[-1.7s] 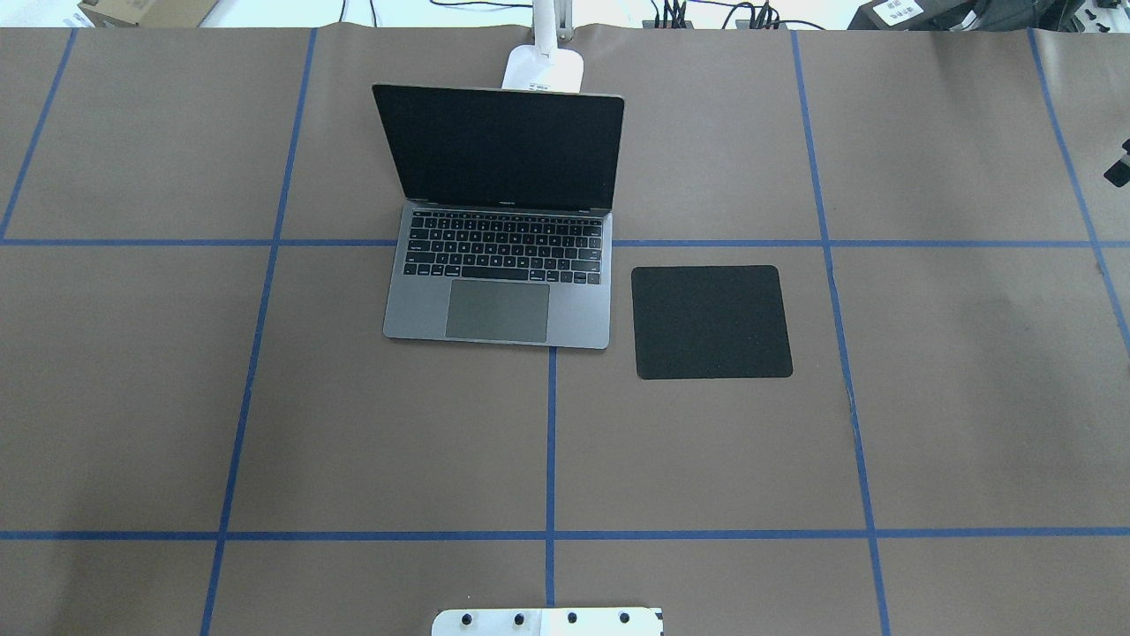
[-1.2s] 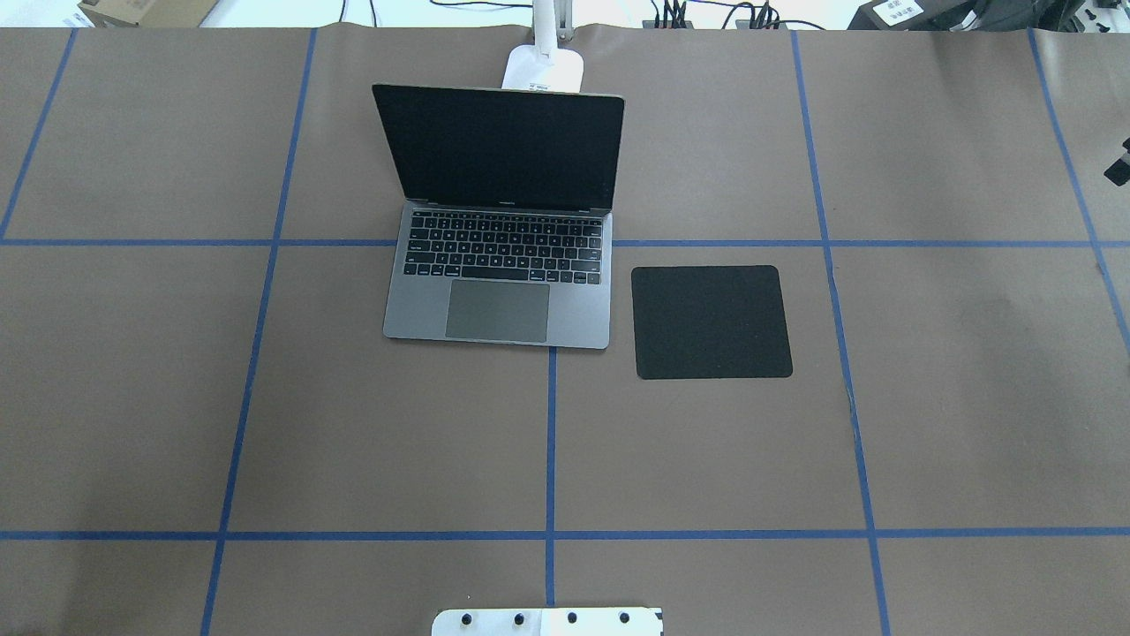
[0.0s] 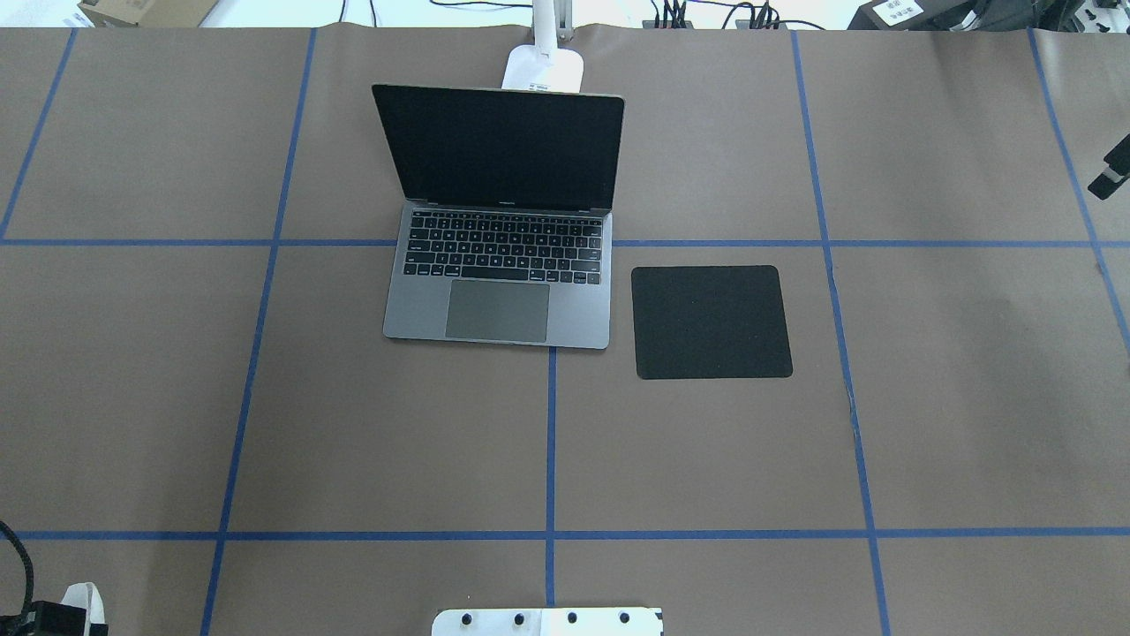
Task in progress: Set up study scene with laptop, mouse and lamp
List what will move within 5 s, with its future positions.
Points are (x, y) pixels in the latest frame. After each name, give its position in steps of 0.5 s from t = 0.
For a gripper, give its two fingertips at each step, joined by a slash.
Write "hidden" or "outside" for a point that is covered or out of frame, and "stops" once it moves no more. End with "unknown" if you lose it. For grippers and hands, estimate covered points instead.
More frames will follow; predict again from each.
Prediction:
white computer mouse: (83, 629) (217, 530) (345, 458) (469, 399) (572, 358) (664, 325) (686, 322) (709, 319) stops
robot's left gripper: (140, 587)/(178, 572) (229, 512)/(264, 496) (345, 447)/(382, 430) (461, 396)/(502, 382) (557, 357)/(600, 347) (659, 319)/(703, 312) (701, 304)/(743, 302) (708, 306)/(750, 306) (704, 315)/(745, 315) stops

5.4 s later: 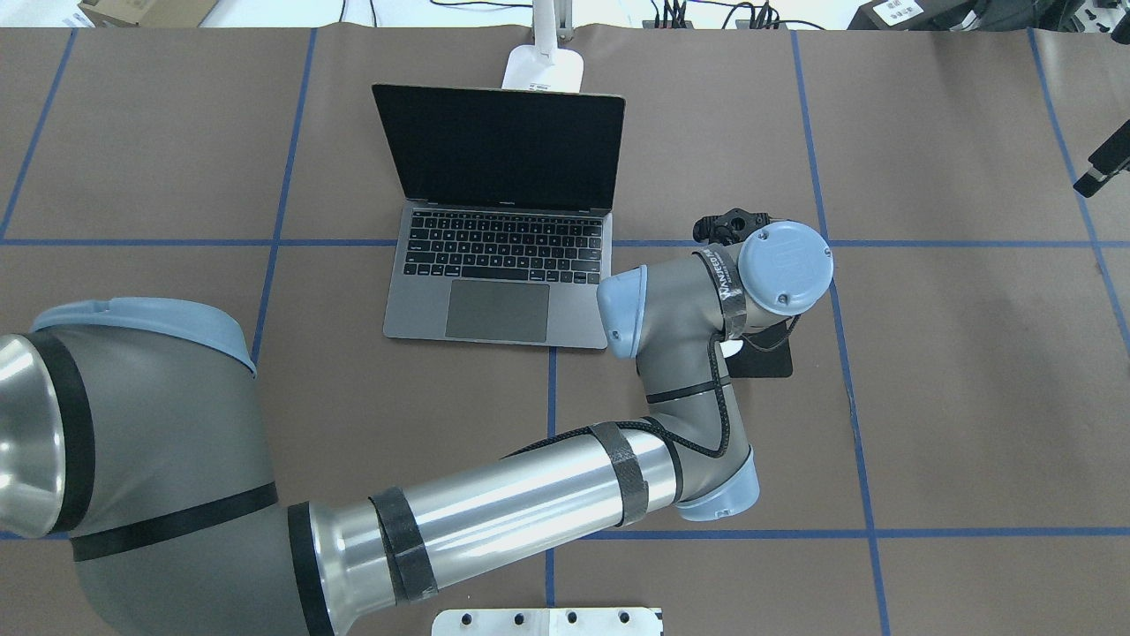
robot's left gripper: (697, 317)/(749, 315) (680, 315)/(745, 312) (530, 307)/(597, 308) (315, 273)/(377, 287) (54, 251)/(111, 272) outside outside outside outside outside outside
robot's right gripper: (1083, 190)/(1128, 171) (1084, 188)/(1128, 169) (1100, 191)/outside (1118, 196)/outside outside outside outside outside outside outside outside

